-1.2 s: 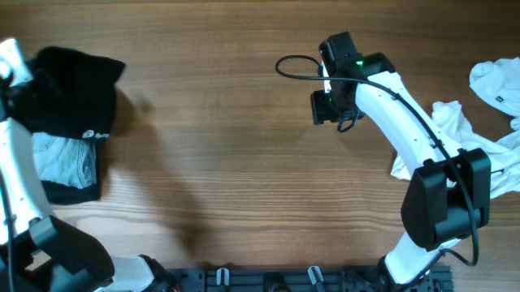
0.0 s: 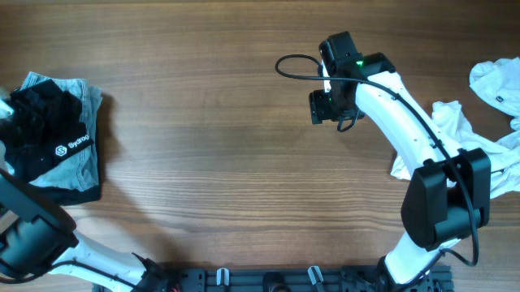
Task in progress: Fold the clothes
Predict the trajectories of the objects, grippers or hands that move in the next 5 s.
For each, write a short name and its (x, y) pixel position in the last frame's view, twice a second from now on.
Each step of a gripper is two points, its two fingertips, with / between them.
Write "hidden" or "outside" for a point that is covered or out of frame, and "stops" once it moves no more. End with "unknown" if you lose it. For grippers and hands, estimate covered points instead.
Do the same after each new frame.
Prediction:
robot's left gripper: (44, 128)/(62, 100) (119, 71)/(153, 64) (156, 144)/(195, 138) (125, 172)/(176, 182) (132, 197)/(181, 205) (133, 198)/(181, 205) (133, 198)/(181, 205) (133, 198)/(181, 205) (133, 198)/(181, 205) (133, 198)/(181, 205) (135, 169)/(182, 176)
robot's right gripper: (316, 116)/(342, 113) (296, 103)/(332, 100) (350, 117)/(384, 132) (365, 130)/(404, 135) (356, 133)/(392, 142) (370, 145)/(415, 139) (360, 154)/(404, 145) (357, 156)/(401, 145) (350, 159)/(395, 144) stops

